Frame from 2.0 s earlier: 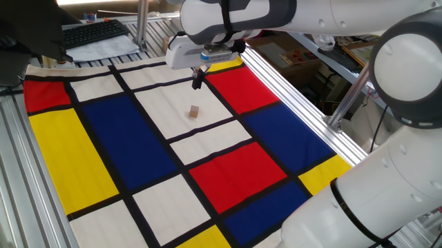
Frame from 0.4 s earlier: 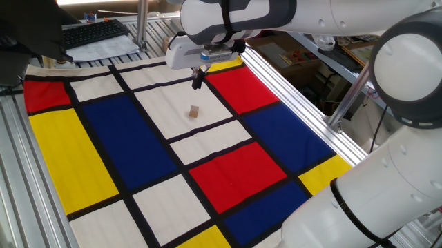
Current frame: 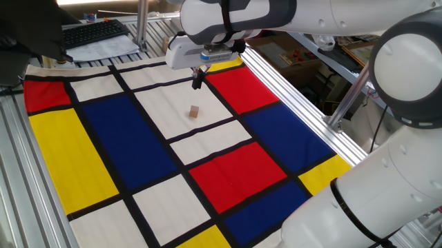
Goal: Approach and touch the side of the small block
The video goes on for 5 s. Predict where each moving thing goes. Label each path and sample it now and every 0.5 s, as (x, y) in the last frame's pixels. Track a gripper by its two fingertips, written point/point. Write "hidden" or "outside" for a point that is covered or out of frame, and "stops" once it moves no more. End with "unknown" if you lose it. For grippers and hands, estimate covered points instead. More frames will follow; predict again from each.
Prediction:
gripper: (196, 88)/(196, 88) (196, 89)/(196, 89) (197, 89)/(197, 89) (196, 89)/(196, 89) (196, 89)/(196, 89) (196, 89)/(196, 89) (196, 89)/(196, 89) (197, 89)/(197, 89) (197, 92)/(197, 92) (193, 102)/(193, 102) (190, 109)/(190, 109)

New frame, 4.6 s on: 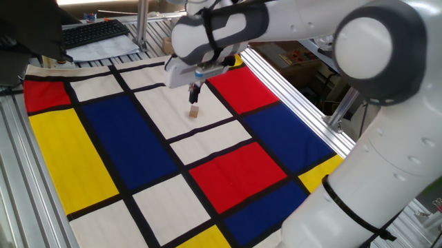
gripper: (192, 103)/(192, 103) (190, 110)/(190, 110) (190, 112)/(190, 112) (196, 109)/(196, 109) (201, 108)/(201, 108) (207, 108)/(207, 108) stops

